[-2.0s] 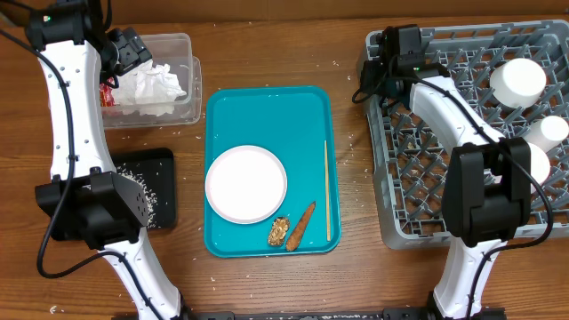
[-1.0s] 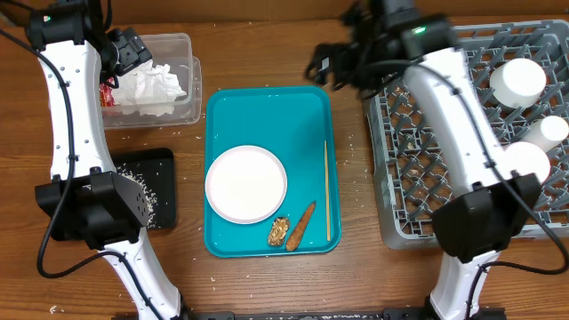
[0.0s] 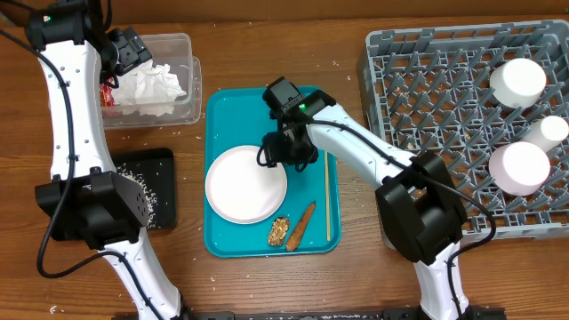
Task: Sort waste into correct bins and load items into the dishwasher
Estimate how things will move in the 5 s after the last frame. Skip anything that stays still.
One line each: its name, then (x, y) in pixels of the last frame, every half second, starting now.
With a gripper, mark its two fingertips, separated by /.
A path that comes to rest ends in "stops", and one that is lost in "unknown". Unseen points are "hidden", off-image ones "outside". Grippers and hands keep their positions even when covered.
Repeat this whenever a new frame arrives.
pale pink plate: (246, 184) (246, 184) (253, 171) (347, 91) (444, 43) (459, 43) (451, 50) (445, 59) (444, 64) stops
robot's right gripper: (269, 164)/(293, 160) (280, 175)/(292, 174) (288, 170)/(288, 170) (390, 95)/(390, 95) (503, 52)/(503, 52) (506, 56)/(506, 56) (496, 63)/(496, 63) (457, 66)/(477, 67) (383, 80)/(405, 86) (296, 137)/(335, 135) (300, 187)/(329, 185)

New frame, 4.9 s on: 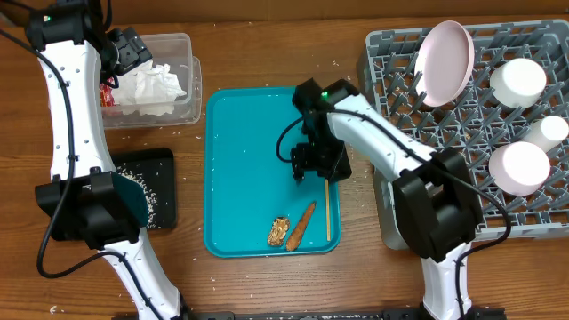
wooden chopstick: (327, 190) (327, 190) (326, 191) (344, 160) (374, 108) (389, 83) (392, 77) hidden hidden hidden hidden
robot's right gripper: (299, 185)/(329, 183) (303, 188)/(332, 186) (315, 191)/(332, 188) (324, 191)/(325, 191) (353, 124)/(353, 124) (406, 55)/(406, 55) (395, 65)/(398, 64) (388, 77)/(399, 77) (323, 123)/(356, 121) (266, 160)/(307, 154) (254, 147)/(296, 142)

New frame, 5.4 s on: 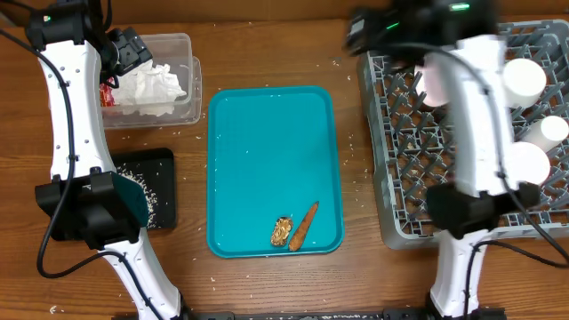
brown speckled food lump: (282, 231) (282, 231) (282, 231) (282, 231) (282, 231) (282, 231) (282, 231) (282, 231) (279, 231) (270, 227) (260, 219)
robot's left gripper: (100, 85)/(140, 59) (100, 85)/(140, 59) (148, 86)/(182, 59) (177, 116)/(214, 95) (221, 171)/(265, 166) (246, 193)/(288, 196) (254, 220)/(295, 233) (248, 221)/(289, 233) (252, 225)/(291, 238) (256, 230)/(282, 237) (252, 219)/(266, 221)
robot's right gripper: (359, 36)/(406, 49) (536, 15)/outside (564, 21)/outside stops

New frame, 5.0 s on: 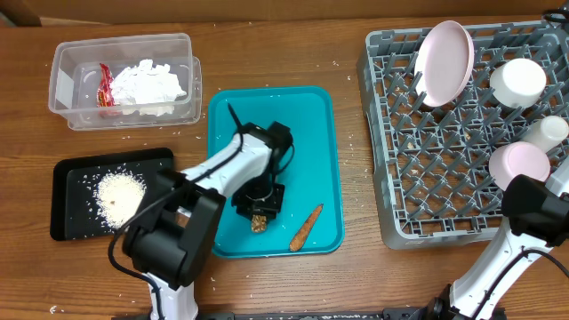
brown speckled food lump: (260, 219) (211, 168) (136, 168) (125, 182) (130, 194) stops
small carrot: (306, 228) (306, 228) (306, 228) (306, 228) (306, 228) (306, 228) (306, 228) (303, 227) (297, 224) (262, 188) (195, 166)
robot's left gripper: (252, 219)/(266, 221) (207, 170)/(223, 168) (122, 165)/(135, 154) (114, 200)/(133, 181) (135, 182)/(157, 164) (265, 173)/(305, 186) (290, 208)/(323, 234) (285, 216)/(308, 231) (283, 231)/(296, 237) (278, 210)/(285, 213) (182, 170)/(190, 169)

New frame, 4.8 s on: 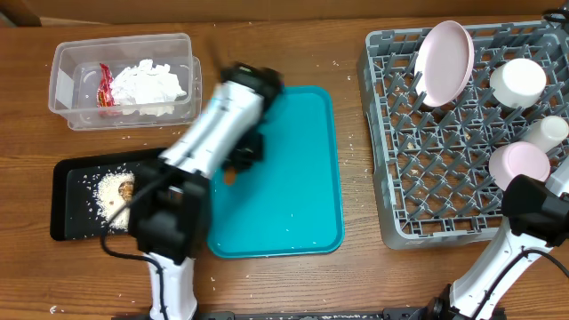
small carrot: (236, 162) (132, 172) (117, 188) (116, 202) (116, 202) (116, 202) (116, 202) (116, 202) hidden hidden (116, 202)
robot's left gripper: (226, 172)/(235, 173) (132, 183)/(139, 178) (118, 202)/(128, 192) (109, 213)/(137, 186) (73, 165)/(101, 123) (62, 161)/(91, 112) (87, 159)/(122, 117) (116, 192)/(157, 160) (120, 229)/(166, 201) (125, 220)/(171, 197) (187, 168)/(230, 185)

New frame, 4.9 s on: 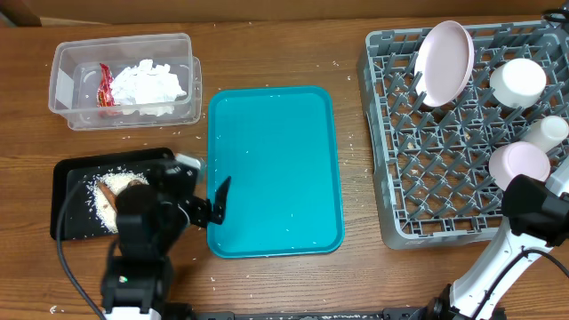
robot's left gripper: (183, 163)/(227, 178) (188, 181)/(232, 199) (167, 187)/(214, 192) (150, 189)/(198, 187) stops
robot's right gripper: (564, 22)/outside (564, 22)/outside (564, 22)/outside (564, 22)/outside (564, 22)/outside (564, 22)/outside (564, 22)/outside (564, 22)/outside (564, 22)/outside (564, 22)/outside (534, 16)/outside

